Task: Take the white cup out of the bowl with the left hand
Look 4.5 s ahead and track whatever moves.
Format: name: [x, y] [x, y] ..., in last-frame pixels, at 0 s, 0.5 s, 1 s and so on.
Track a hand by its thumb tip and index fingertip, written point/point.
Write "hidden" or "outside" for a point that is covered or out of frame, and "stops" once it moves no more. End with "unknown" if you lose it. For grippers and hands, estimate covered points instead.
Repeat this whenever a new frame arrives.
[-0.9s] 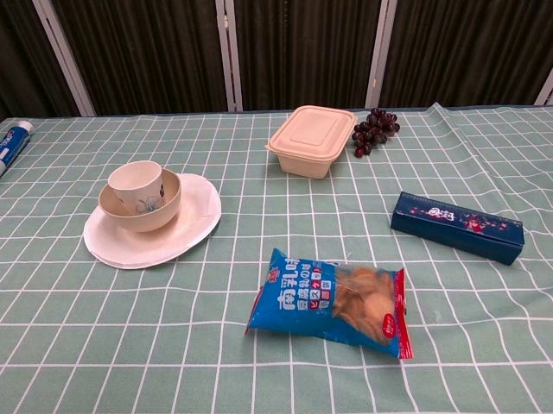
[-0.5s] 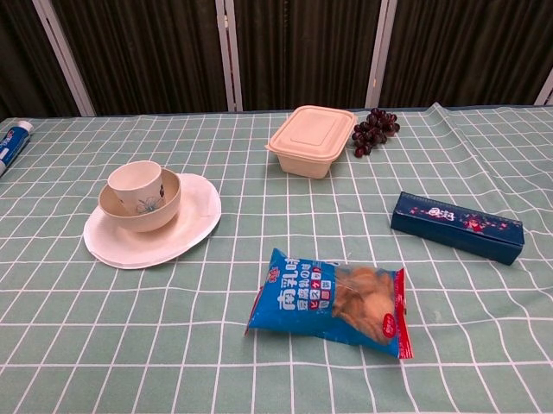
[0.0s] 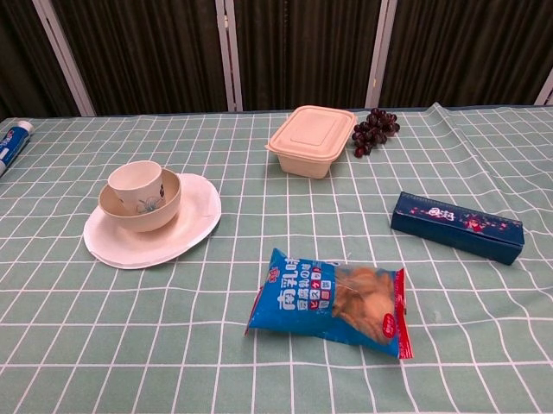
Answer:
white floral cup: [138, 189] [138, 189] [138, 189] [138, 189] [133, 161] [69, 219] [37, 270] [32, 301] [29, 308] [29, 309]
left robot hand: outside [54, 183]/[67, 143] [111, 195]/[117, 174] [122, 198]/[120, 185] [119, 185]/[117, 180] [37, 248]/[35, 241] [2, 295]/[1, 284] [0, 323]/[9, 306] [0, 296]/[27, 267] outside

